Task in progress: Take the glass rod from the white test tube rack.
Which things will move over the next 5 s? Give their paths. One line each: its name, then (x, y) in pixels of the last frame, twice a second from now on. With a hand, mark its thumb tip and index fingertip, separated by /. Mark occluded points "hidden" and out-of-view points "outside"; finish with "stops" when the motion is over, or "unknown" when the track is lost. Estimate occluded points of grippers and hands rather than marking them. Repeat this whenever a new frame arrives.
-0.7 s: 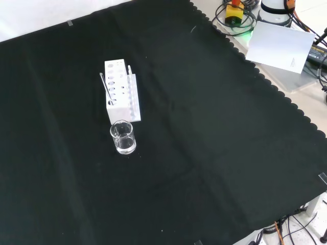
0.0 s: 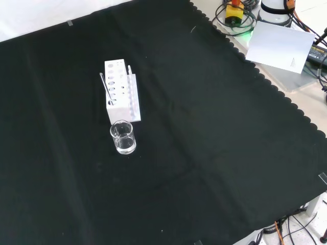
white five-fingered robot hand: outside outside outside outside (135, 5)/(99, 1) (122, 14)/(87, 9) (114, 42)/(83, 41) (107, 69)/(79, 72) (108, 73)/(82, 76) (107, 78)/(84, 80) (107, 80)/(86, 82)

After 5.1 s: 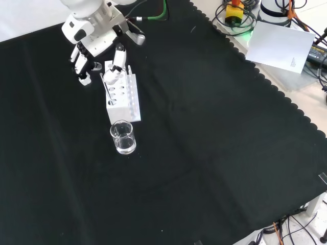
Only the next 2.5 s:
glass rod: (109, 95) (109, 95) (109, 95) (109, 95) (109, 95) (108, 87)
white five-fingered robot hand: (107, 81)/(87, 82) (107, 81)/(91, 83) (107, 80)/(96, 83) (107, 79)/(99, 82) (108, 77)/(101, 79) (109, 68)/(102, 69)

